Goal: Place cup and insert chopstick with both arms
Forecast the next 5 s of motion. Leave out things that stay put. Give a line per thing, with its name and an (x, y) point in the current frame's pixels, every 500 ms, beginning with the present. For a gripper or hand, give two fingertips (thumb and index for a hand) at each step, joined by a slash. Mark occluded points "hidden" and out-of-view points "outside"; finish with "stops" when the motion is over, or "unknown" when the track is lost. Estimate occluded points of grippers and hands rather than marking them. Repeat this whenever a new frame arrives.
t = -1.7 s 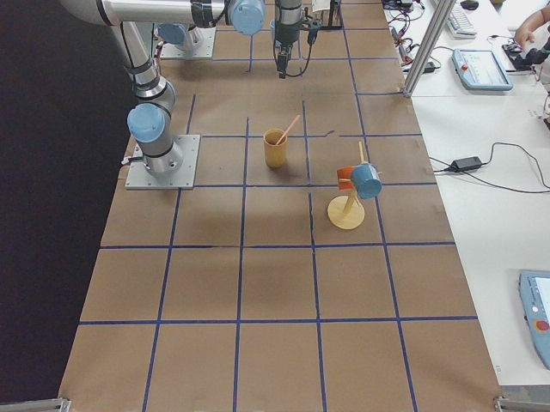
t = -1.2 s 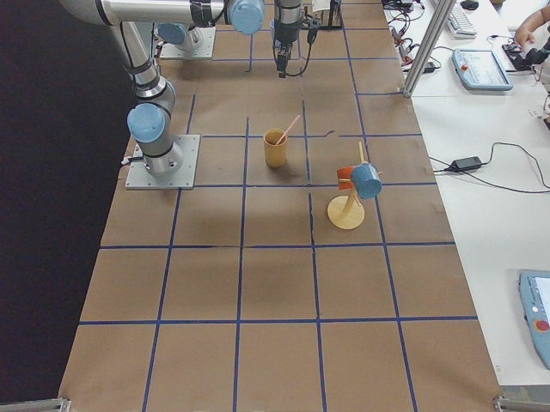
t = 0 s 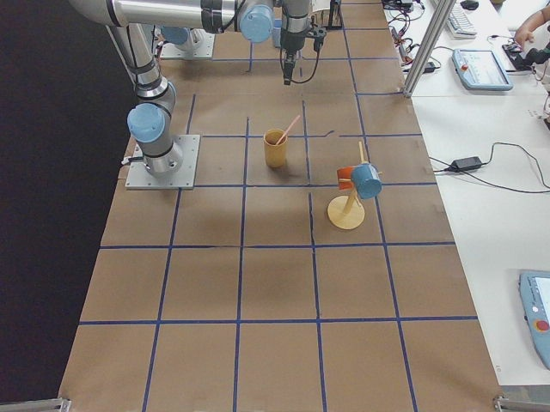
pink chopstick: (285, 134) (285, 134) (285, 134) (285, 134) (285, 134) (285, 134) (284, 135) (283, 135) (283, 134) (286, 125) (289, 115)
robot's left gripper: outside outside outside (279, 6)/(279, 16) (277, 14)/(278, 23) (275, 19)/(275, 27) (276, 23)/(276, 23) (284, 24)/(284, 25) (293, 43)/(293, 44) (301, 69)/(301, 69) (299, 73)/(299, 75)
robot's right gripper: (290, 67)/(287, 84) (293, 78)/(292, 95) (292, 97)/(294, 114) (294, 107)/(296, 125) (295, 106)/(297, 125) (294, 108)/(296, 127) (294, 111)/(296, 129) (295, 114)/(296, 129) (293, 121)/(293, 123) (295, 120)/(295, 121) (300, 107)/(300, 109)

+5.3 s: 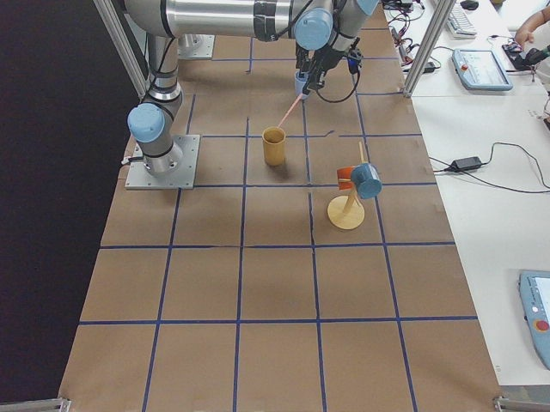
pink chopstick: (291, 109) (297, 88) (302, 67) (307, 49) (310, 52) (313, 55) (313, 59) (309, 66) (311, 75) stops
human hand: (532, 40)/(522, 48) (533, 40)/(523, 49) (534, 40)/(524, 49) (535, 40)/(525, 50) (537, 42)/(527, 50) (537, 44)/(526, 50) (535, 45)/(526, 48) (544, 45)/(538, 49) (538, 45)/(529, 51) stops
robot's left gripper: (298, 68)/(301, 75) (301, 29)/(305, 40) outside outside stops
robot's right gripper: (305, 91)/(305, 93) (313, 74)/(313, 76) (318, 45)/(318, 47) (314, 29)/(313, 31) (314, 35)/(314, 37) (316, 35)/(316, 37) (316, 40)/(315, 41) (312, 46)/(312, 48) (313, 47)/(312, 52) (316, 41)/(313, 55) (311, 52)/(309, 68)

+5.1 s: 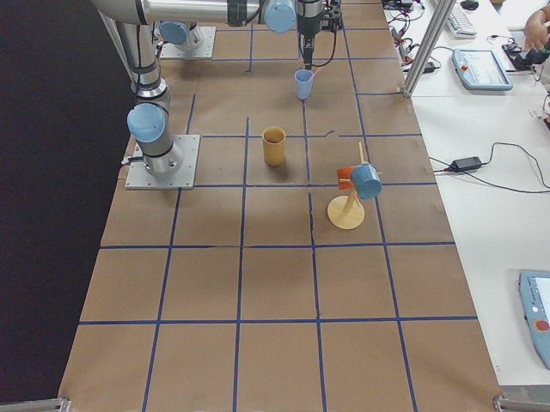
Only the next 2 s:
robot's right gripper: (309, 54)/(307, 70) (297, 60)/(294, 77) (288, 56)/(285, 73) stops

